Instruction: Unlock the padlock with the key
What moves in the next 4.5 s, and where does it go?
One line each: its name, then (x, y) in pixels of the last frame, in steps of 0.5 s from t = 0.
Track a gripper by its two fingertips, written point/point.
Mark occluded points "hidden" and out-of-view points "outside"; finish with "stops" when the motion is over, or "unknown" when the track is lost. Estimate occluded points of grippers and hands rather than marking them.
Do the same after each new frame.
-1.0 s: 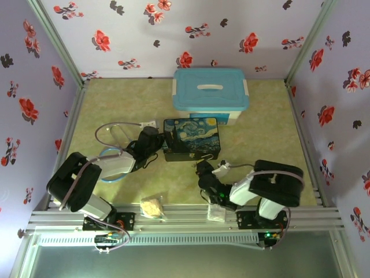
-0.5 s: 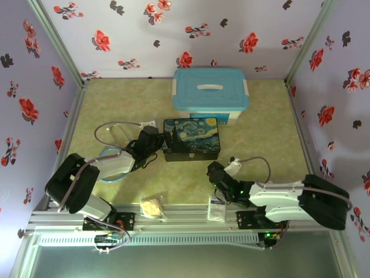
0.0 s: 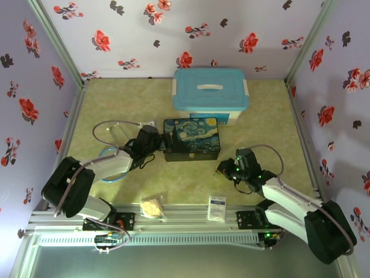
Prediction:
brass padlock with key: (220, 169) (219, 175) (220, 176) (222, 177) stops
robot's left gripper: (158, 139)/(168, 137) (155, 142)/(167, 140) (154, 142)/(166, 140) (154, 142)/(166, 140) (155, 142)/(166, 140) (154, 143)/(166, 141) (148, 141)/(163, 138) (112, 130)/(134, 126) (97, 139)/(118, 137) (99, 137)/(119, 134)
robot's right gripper: (218, 167)/(220, 168) (215, 174)/(216, 175) (217, 176)/(219, 177) (218, 177)/(220, 178) (223, 180)/(224, 181) (223, 177)/(227, 178) (222, 171)/(232, 174) (241, 134)/(262, 139) (258, 137)/(278, 143) (252, 129)/(272, 135)

